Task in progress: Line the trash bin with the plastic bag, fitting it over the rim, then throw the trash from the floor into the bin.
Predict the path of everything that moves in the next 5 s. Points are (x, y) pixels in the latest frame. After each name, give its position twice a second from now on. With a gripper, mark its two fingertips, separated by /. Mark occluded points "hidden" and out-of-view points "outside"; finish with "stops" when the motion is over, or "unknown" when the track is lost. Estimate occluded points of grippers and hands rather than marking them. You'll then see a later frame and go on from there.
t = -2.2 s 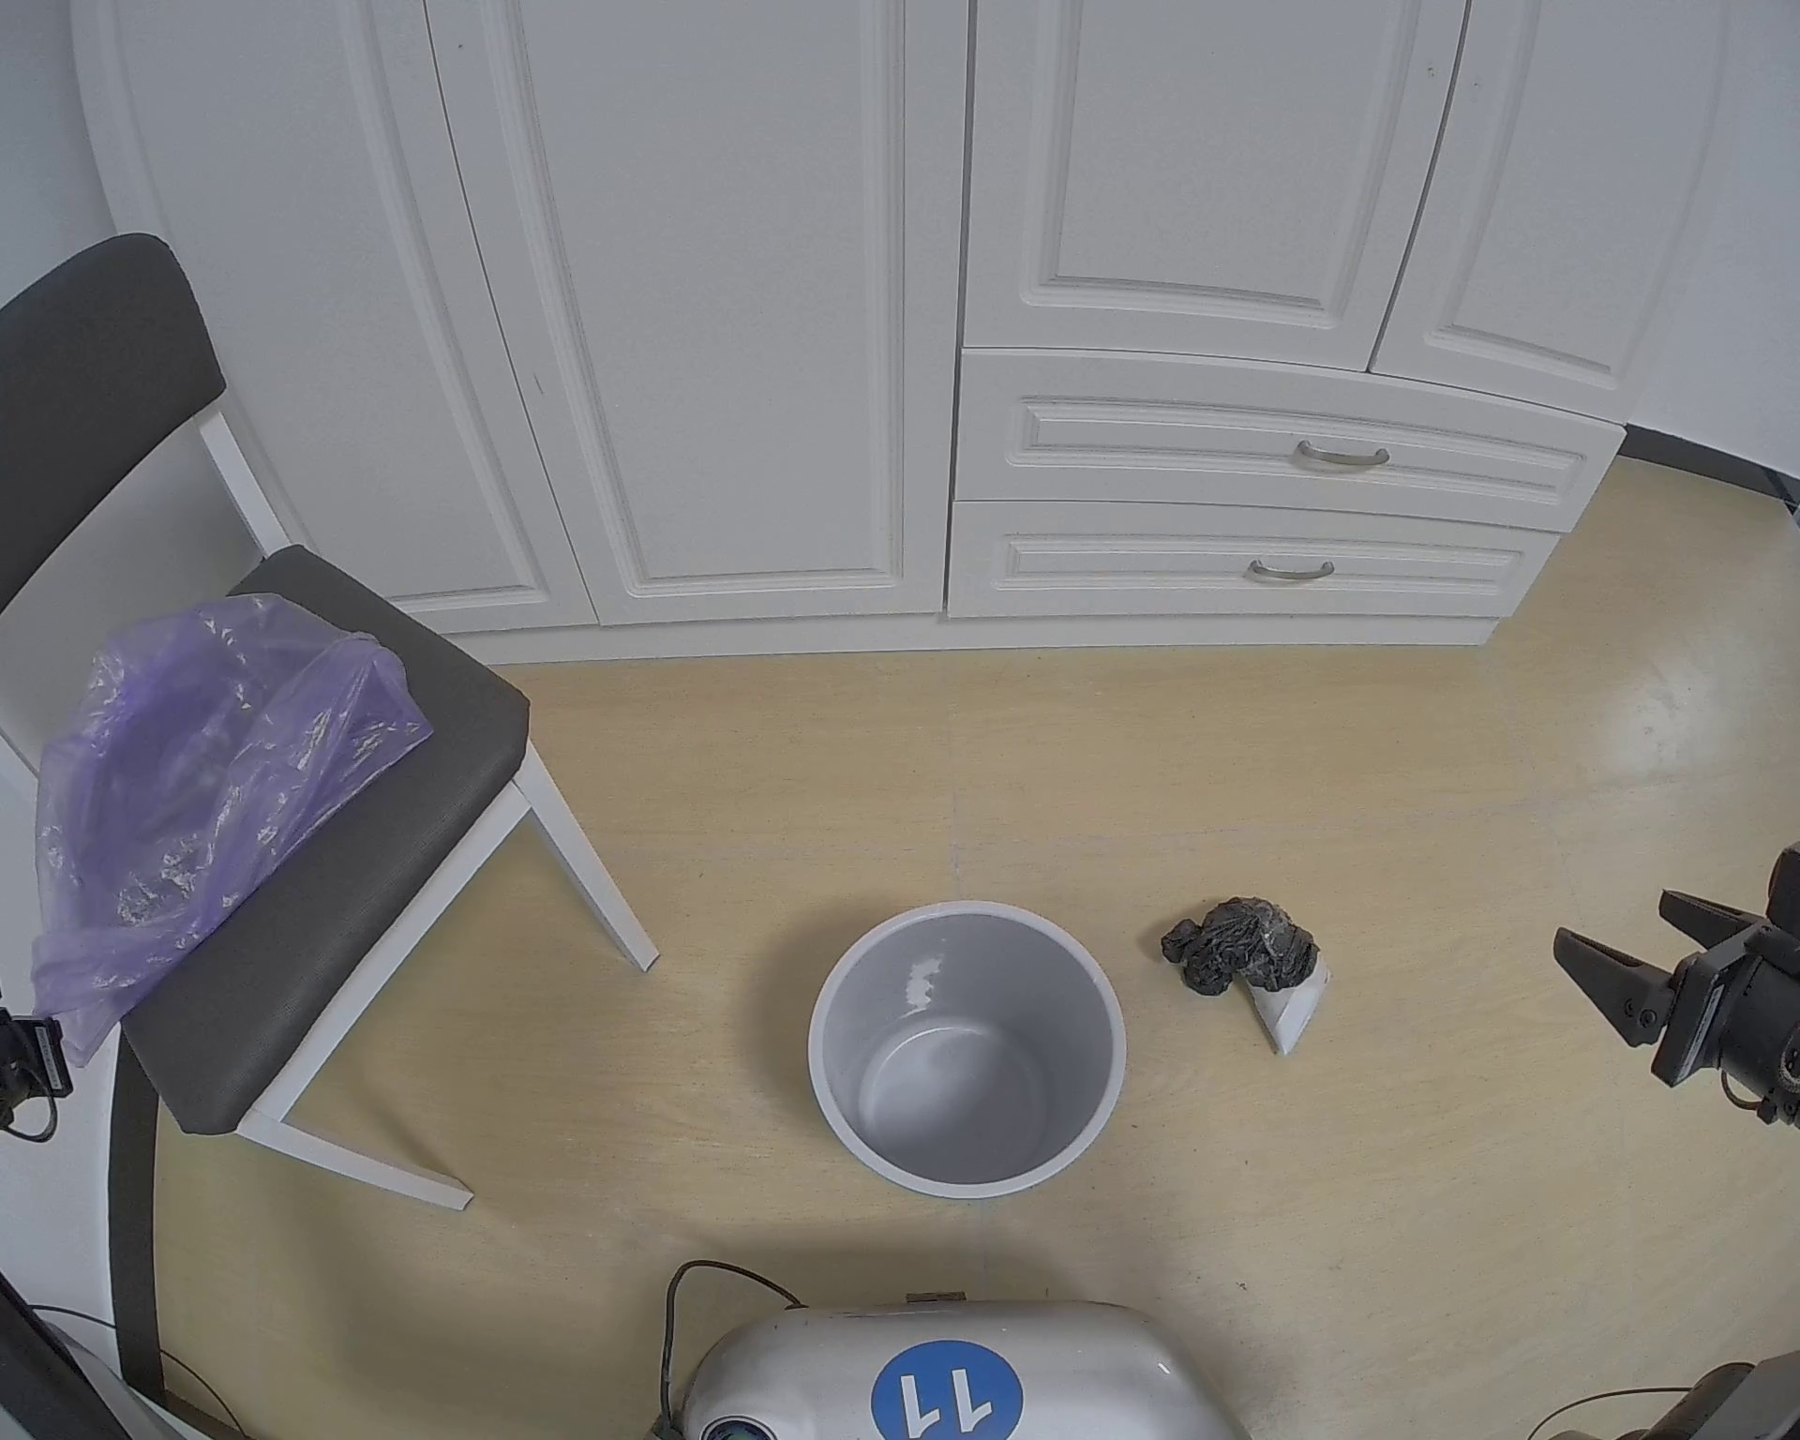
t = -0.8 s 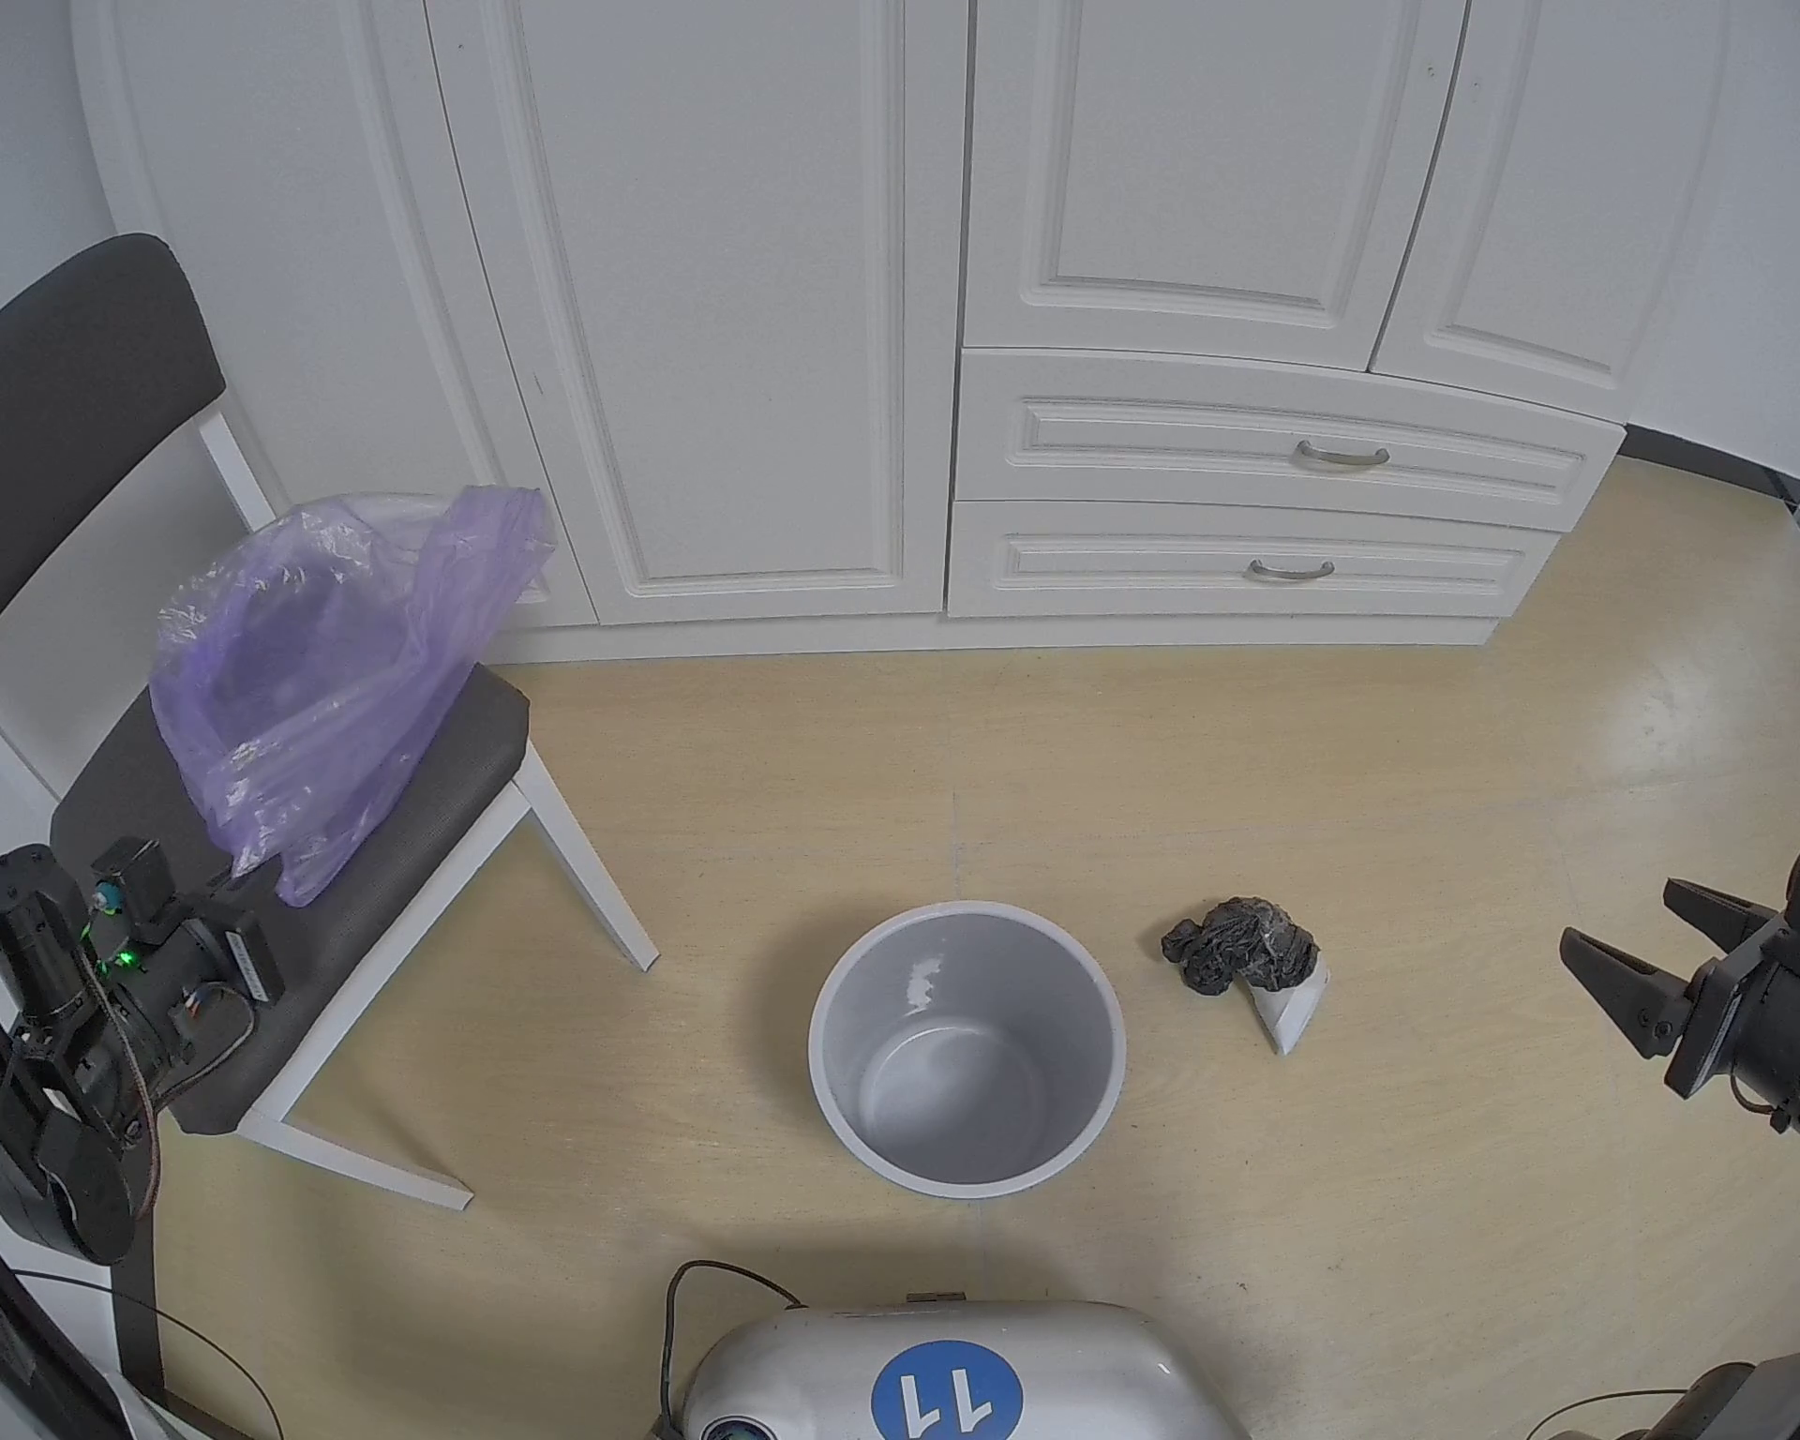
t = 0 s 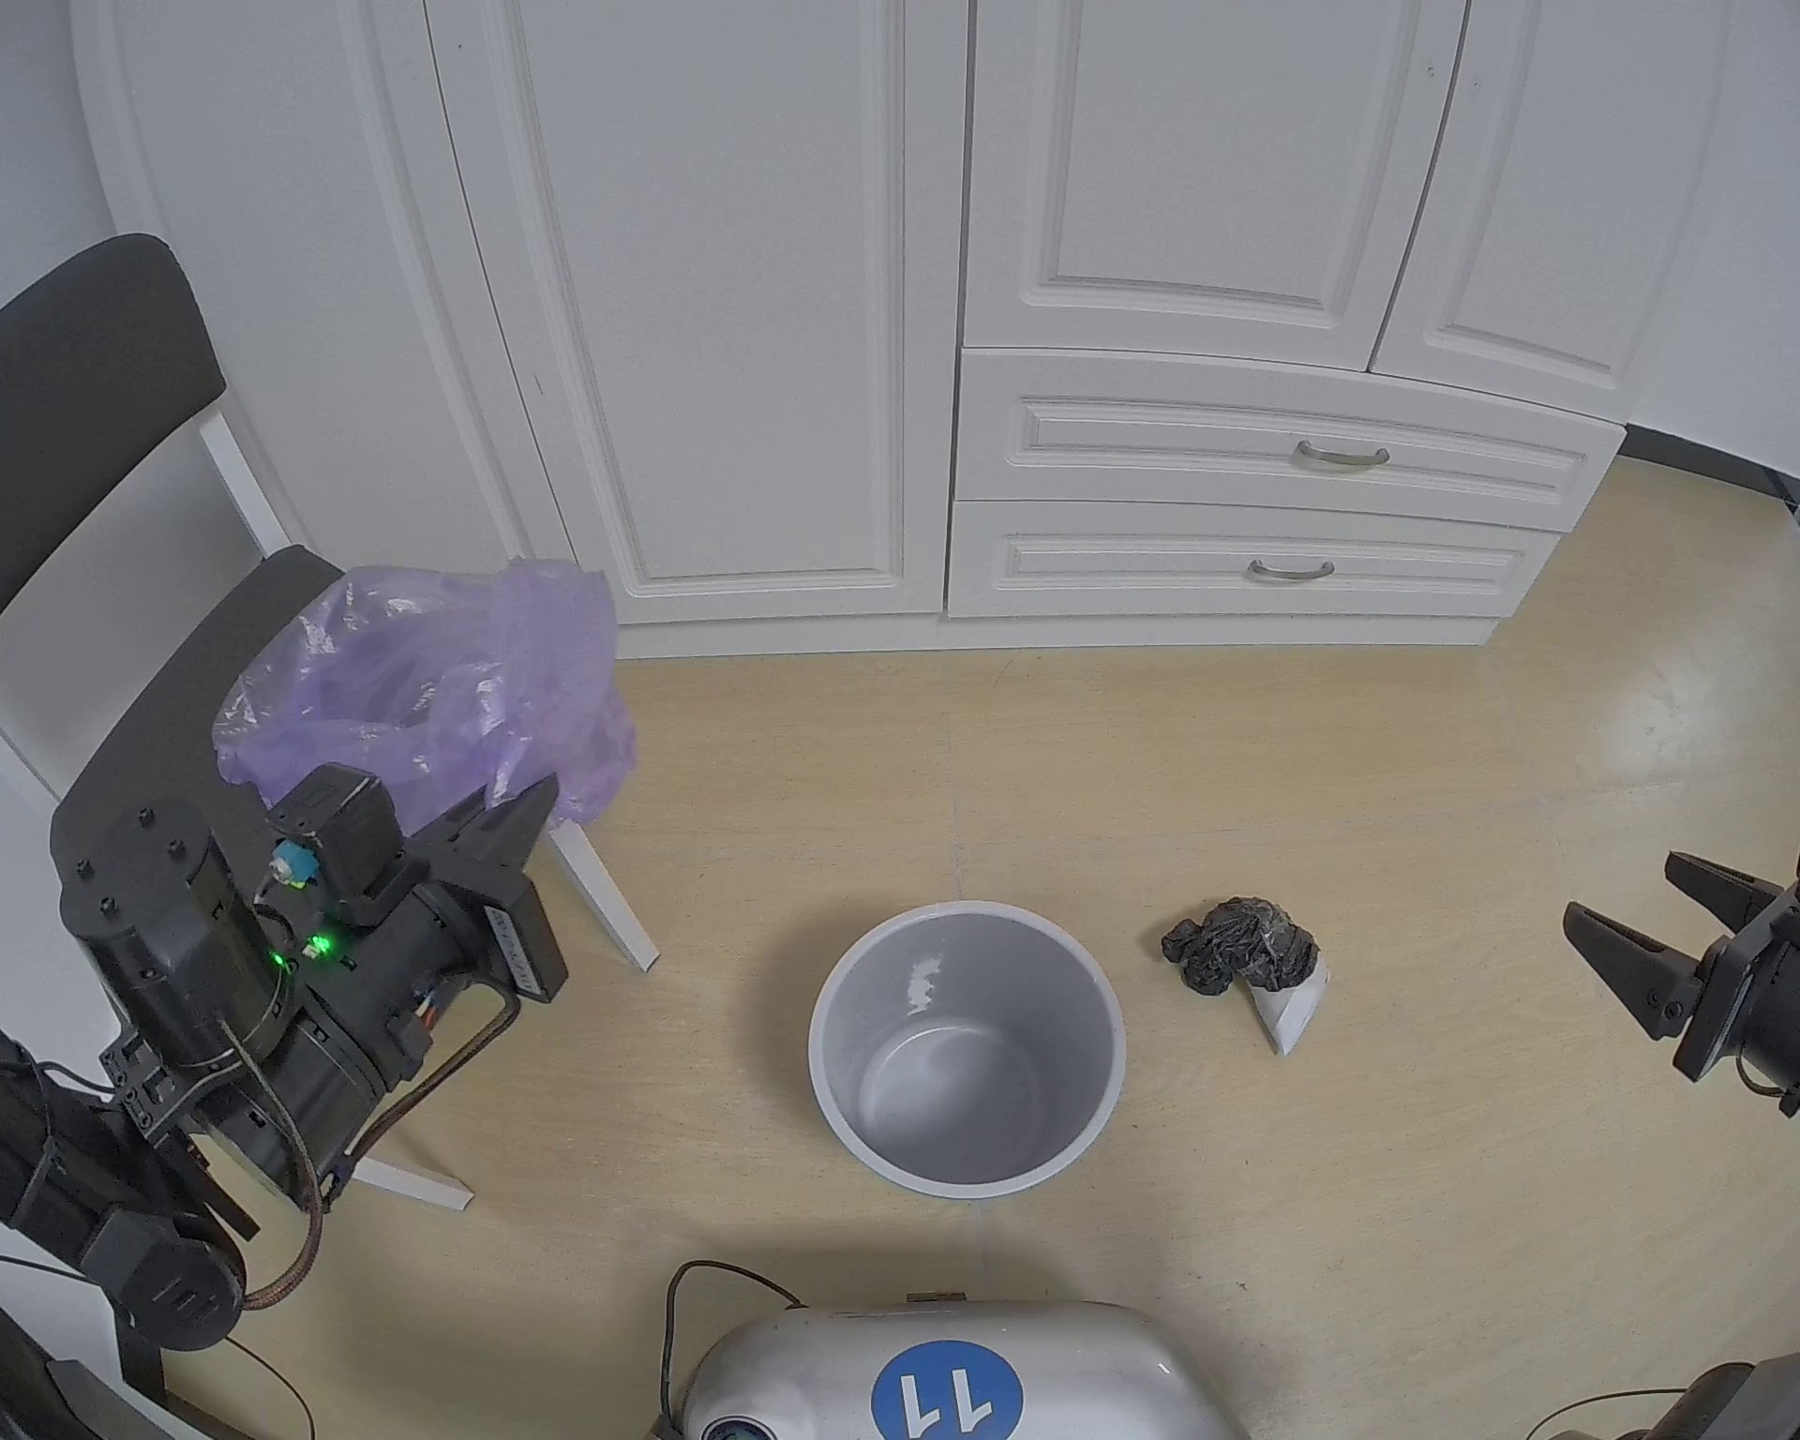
purple plastic bag: (439, 695) (509, 734) (606, 755) (743, 800) (855, 959) (851, 1174) (821, 1264) (758, 1244) (681, 1195) (616, 1161) (577, 1122)
robot's left gripper: (547, 780)/(557, 782) (601, 812)/(611, 814) (649, 840)/(660, 844) (755, 837)/(767, 843) (864, 1195)/(873, 1213) (761, 1364)/(765, 1385) outside outside (363, 1437)/outside (297, 1378)/(283, 1422) (254, 1383)/(239, 1425)
robot's right gripper: (1574, 913)/(1670, 864) (1531, 940)/(1631, 884) (1492, 970)/(1595, 912) (1423, 1017)/(1529, 966) (1398, 1023)/(1504, 975) (1391, 1028)/(1497, 982) (1343, 1116)/(1453, 1052) (1311, 1168)/(1420, 1096) (1297, 1207)/(1399, 1127) (1307, 1215)/(1403, 1128) (1280, 1217)/(1373, 1146)

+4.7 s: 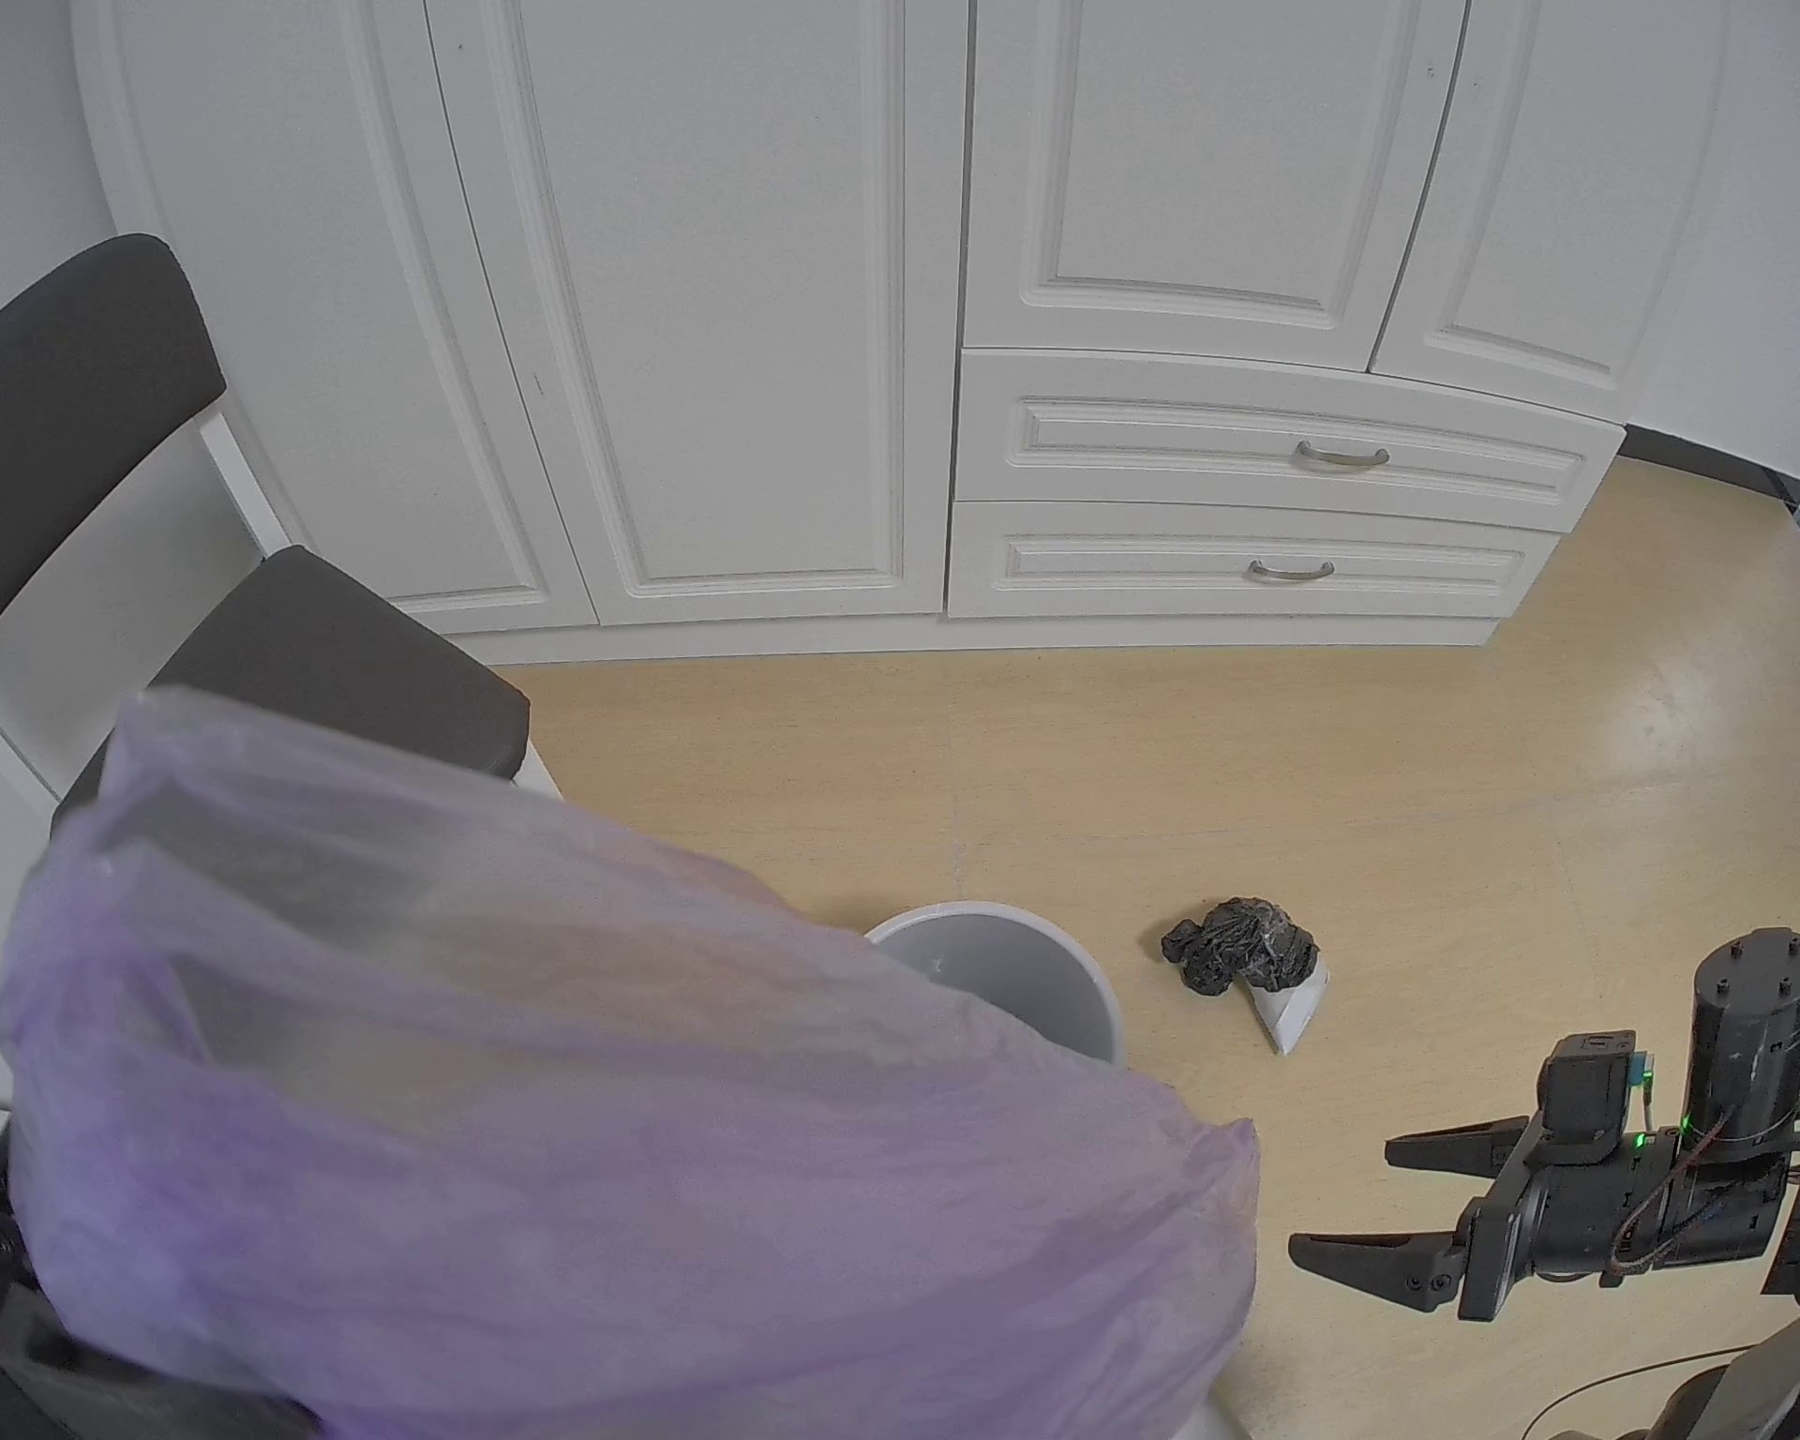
purple plastic bag: (591, 1148) (567, 1105) (562, 1082) (562, 1084) (561, 1104) (560, 1124) (558, 1145) (565, 1170) (579, 1198) (656, 1141) (843, 1081)
robot's left gripper: (287, 1377)/(273, 1421) (244, 1390)/(230, 1432) (236, 1406)/outside (253, 1419)/outside (305, 1435)/outside outside outside outside outside (438, 1308)/(424, 1341) (680, 1101)/(680, 1116)
robot's right gripper: (1298, 1248)/(1389, 1156) (1290, 1150)/(1379, 1100) (1265, 1083)/(1357, 1047) (1265, 980)/(1353, 965) (1178, 1041)/(1268, 1007) (1114, 1046)/(1206, 1004) (1063, 1075)/(1149, 1029) (1040, 1186)/(1124, 1127) (1043, 1181)/(1090, 1151) (1093, 1094)/(1097, 1093) (1164, 963)/(1168, 961)

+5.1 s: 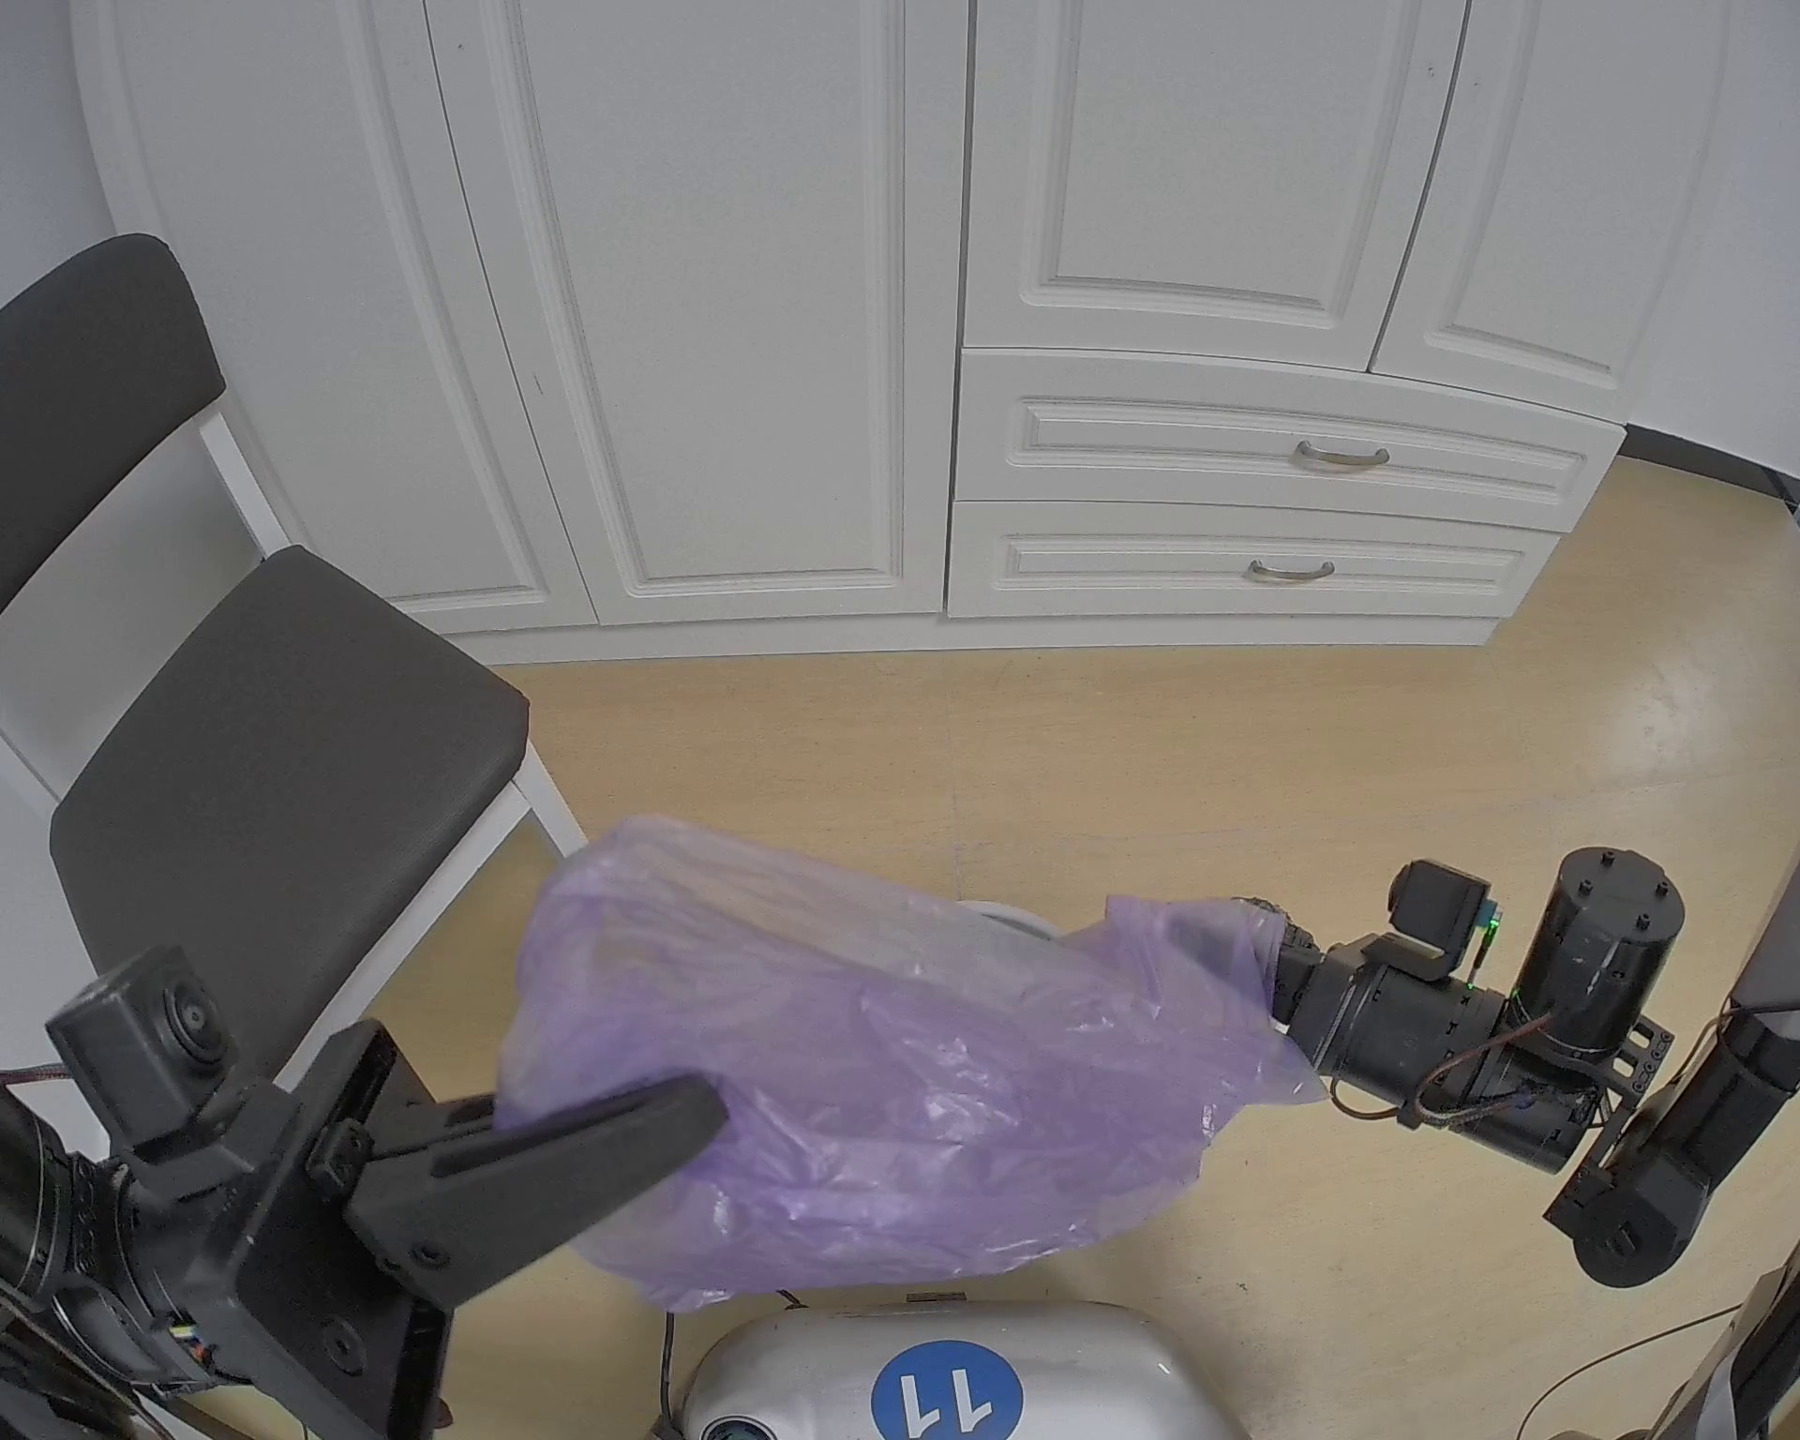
purple plastic bag: (880, 1069) (967, 1027) (1012, 979) (1029, 953) (1029, 946) (1018, 953) (1007, 959) (987, 990) (970, 1004) (954, 1025) (951, 1024)
robot's left gripper: (708, 1101)/(709, 1115) (780, 1037)/(787, 1046) (754, 988)/(763, 994) (707, 948)/(717, 954) (678, 933)/(687, 939) (653, 921)/(662, 927) (659, 931)/(668, 937) (676, 932)/(685, 937) (698, 951)/(706, 953) (693, 962)/(701, 964) (649, 950)/(657, 951)
robot's right gripper: (1178, 933)/(1182, 932) (1222, 911)/(1227, 911) (1288, 870)/(1294, 870) (1375, 831)/(1381, 830) (1384, 841)/(1391, 838) (1377, 883)/(1384, 880) (1339, 900)/(1346, 896) (1284, 921)/(1291, 919) (1237, 973)/(1244, 971) (1222, 988)/(1229, 987) (1254, 989)/(1261, 987)

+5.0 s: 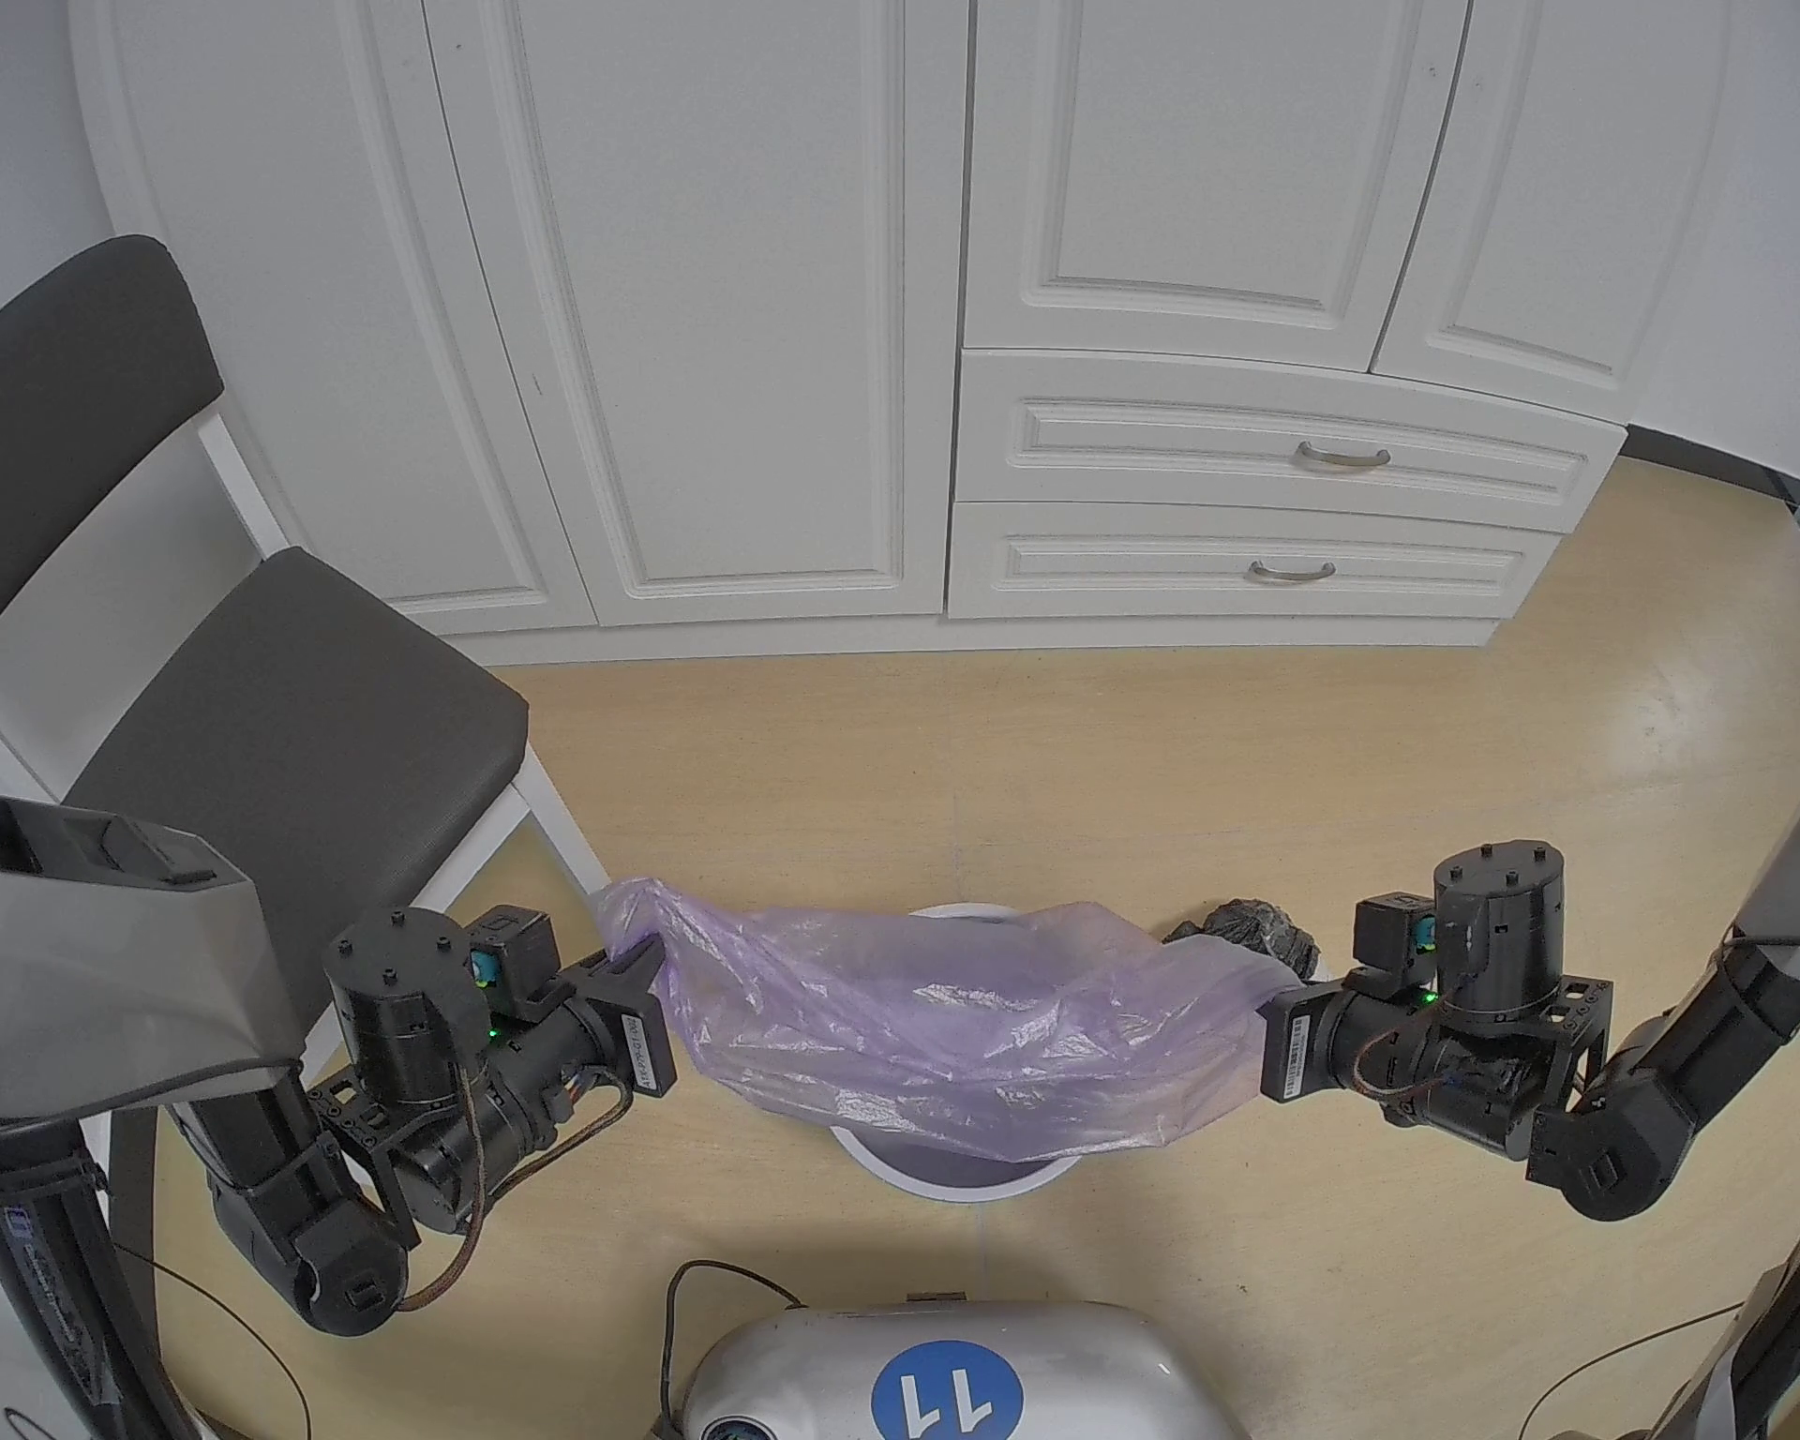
purple plastic bag: (951, 1024) (962, 1015) (973, 1024) (978, 1007) (983, 991) (979, 953) (1041, 934) (998, 1060) (978, 1050) stops
robot's left gripper: (649, 950)/(657, 951) (629, 971)/(636, 974) (624, 983)/(633, 985) (608, 972)/(616, 974) (583, 984)/(590, 987) (592, 930)/(599, 934) (856, 896)/(864, 903) (885, 1092)/(893, 1100) (894, 1018)/(902, 1023) (924, 1001)/(931, 1005) (939, 1000)/(946, 1004)
robot's right gripper: (1254, 989)/(1261, 987) (1287, 993)/(1293, 991) (1300, 1004)/(1306, 1000) (1331, 989)/(1337, 985) (1364, 1003)/(1371, 999) (1366, 935)/(1372, 931) (1197, 864)/(1203, 858) (1017, 1016)/(1023, 1008) (986, 1000)/(992, 994) (998, 985)/(1005, 979) (1002, 993)/(1008, 988)

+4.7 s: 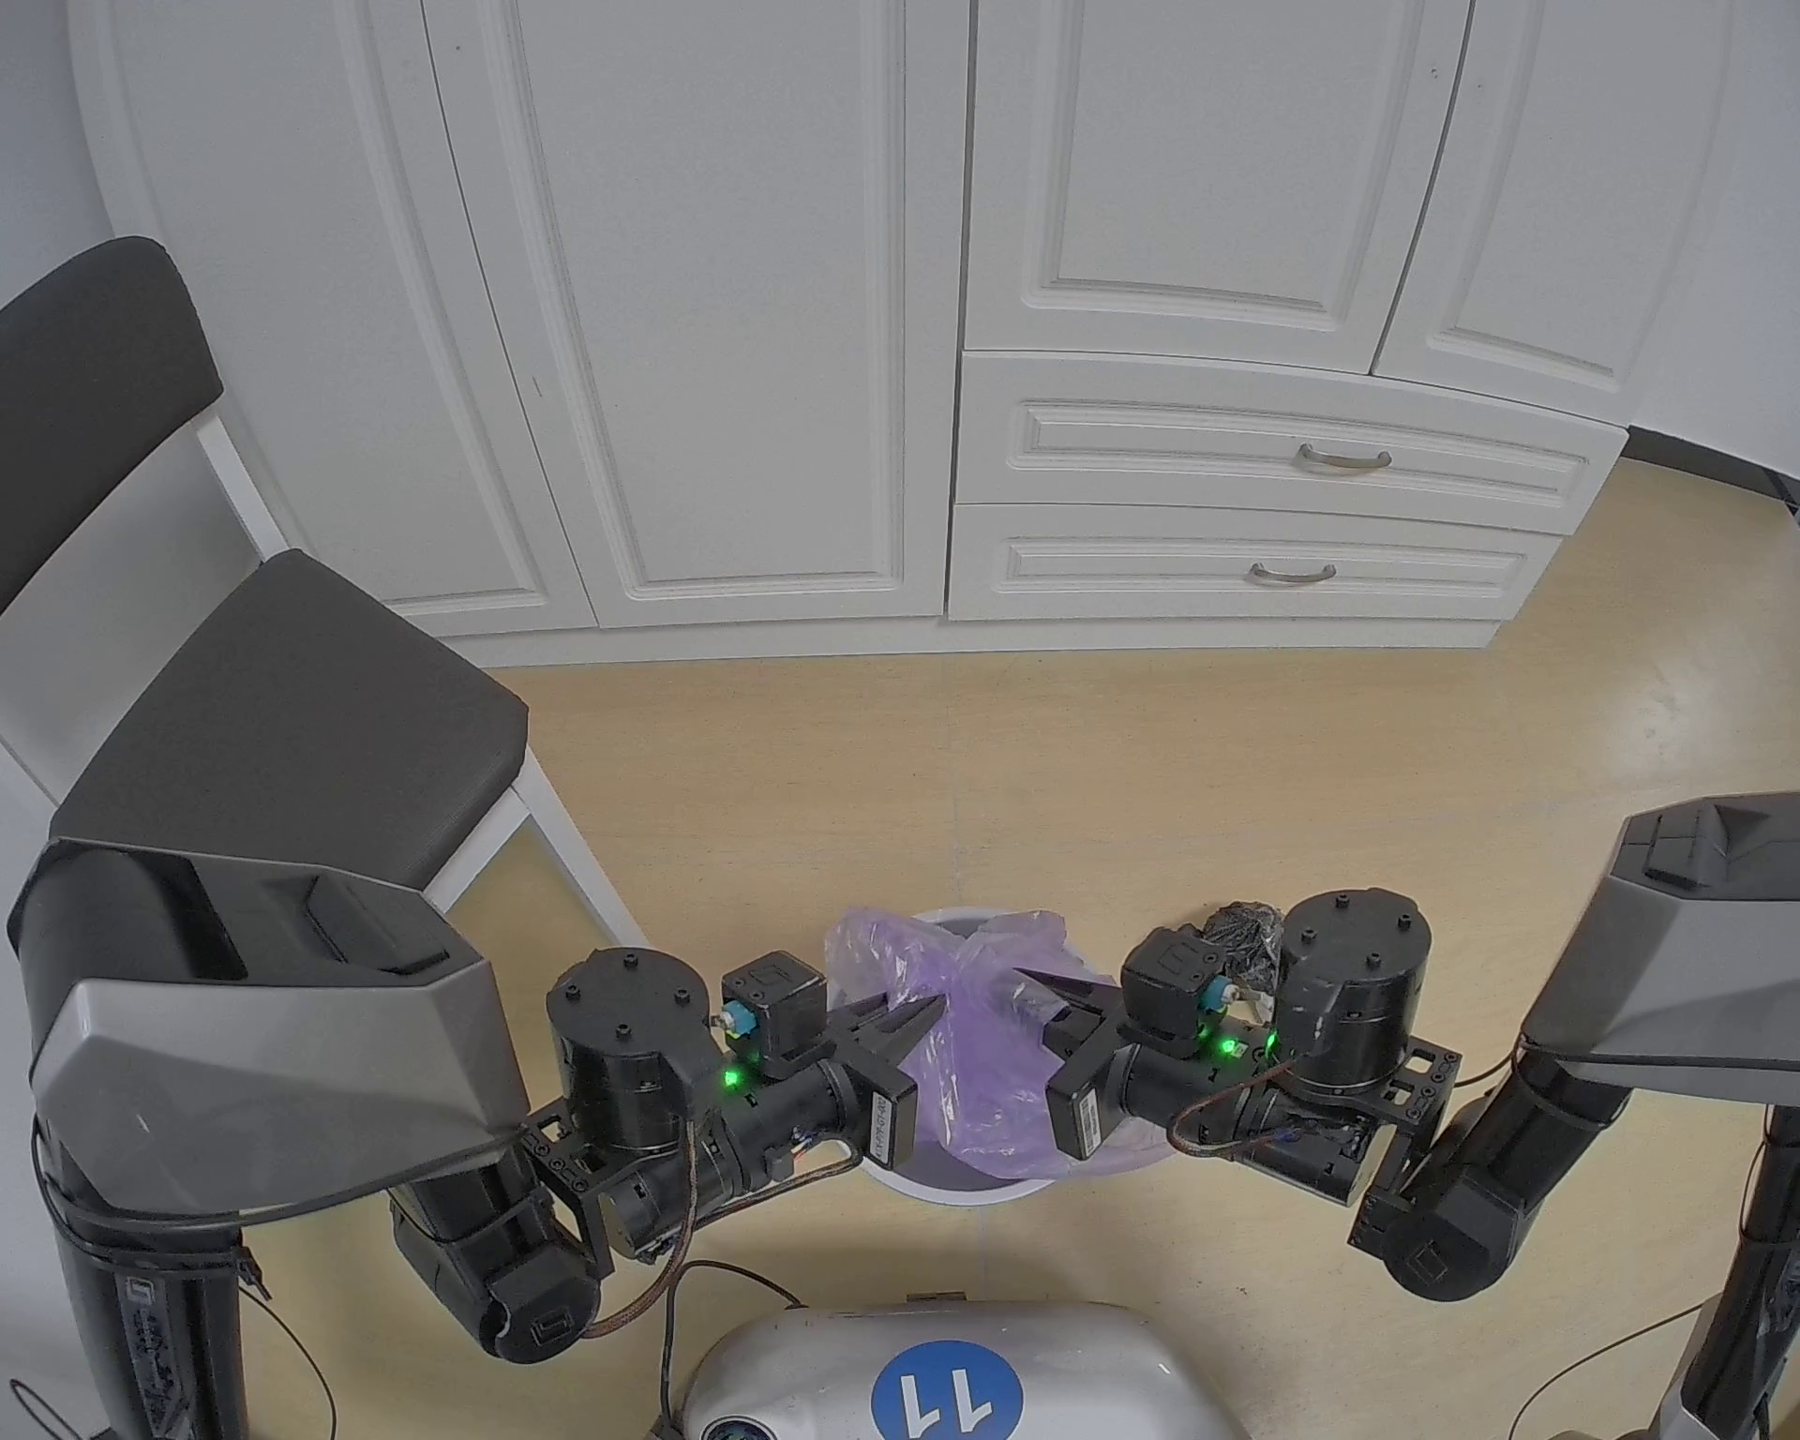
purple plastic bag: (984, 1046) (983, 1046) (985, 1045) (999, 1040) (1012, 1035) (1029, 1030) (1032, 1032) (1042, 1029) (1053, 1025) (1031, 1028) (988, 1036)
robot's left gripper: (929, 1001)/(937, 1005) (915, 997)/(922, 1000) (865, 995)/(871, 996) (860, 1005)/(867, 1007) (860, 1002)/(866, 1003) (883, 1016)/(890, 1017) (888, 1022)/(895, 1023) (894, 1012)/(901, 1014) (909, 1007)/(916, 1009) (906, 1006)/(914, 1008) (806, 1006)/(813, 1007)
robot's right gripper: (998, 990)/(1005, 984) (1014, 987)/(1020, 982) (1022, 972)/(1028, 969) (1004, 921)/(1010, 918) (1012, 950)/(1018, 947) (1053, 902)/(1058, 898) (1041, 924)/(1046, 920) (1109, 889)/(1115, 886) (1135, 902)/(1140, 898) (1143, 923)/(1148, 919) (1122, 924)/(1128, 921)

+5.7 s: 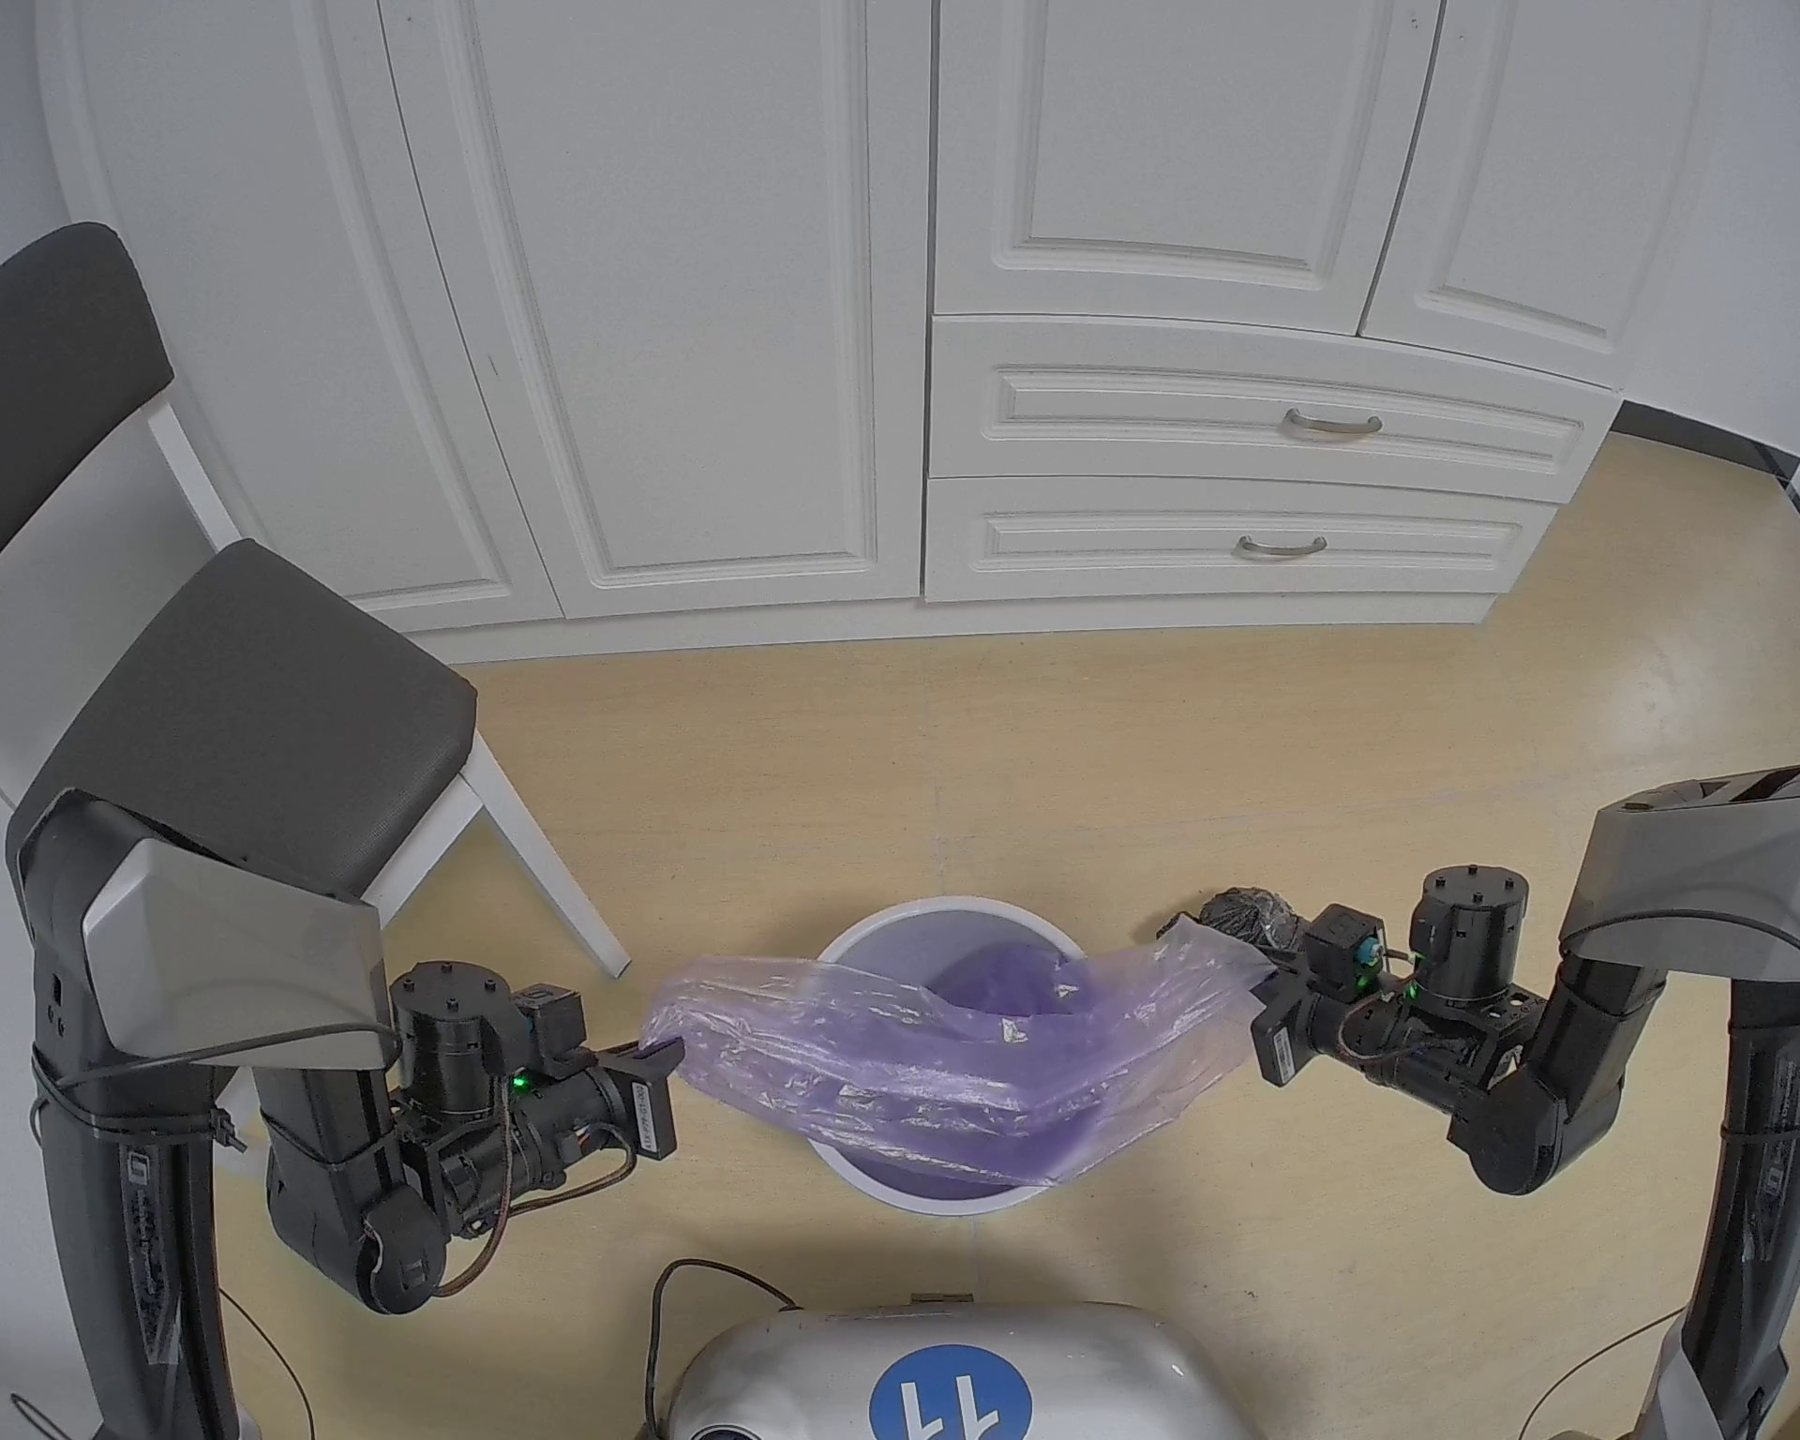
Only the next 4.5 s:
purple plastic bag: (962, 1058) (962, 1046) (967, 1097) (973, 1108) (962, 1106) (942, 1080) (945, 1105) (959, 1083) (951, 1046) (965, 1077)
robot's left gripper: (672, 1051)/(678, 1053) (649, 1056)/(655, 1058) (629, 1120)/(636, 1123) (601, 1143)/(608, 1146) (633, 1196)/(640, 1200) (627, 1132)/(633, 1134) (649, 1122)/(655, 1124) (700, 1076)/(706, 1077) (686, 1024)/(691, 1025) (721, 1078)/(726, 1078)
robot's right gripper: (1232, 962)/(1237, 958) (1270, 991)/(1275, 986) (1297, 1054)/(1301, 1049) (1347, 1090)/(1351, 1085) (1305, 1134)/(1309, 1128) (1214, 1005)/(1219, 1001) (1207, 1088)/(1212, 1084) (1203, 1074)/(1208, 1070) (1212, 1037)/(1217, 1035) (1172, 1088)/(1250, 1032)

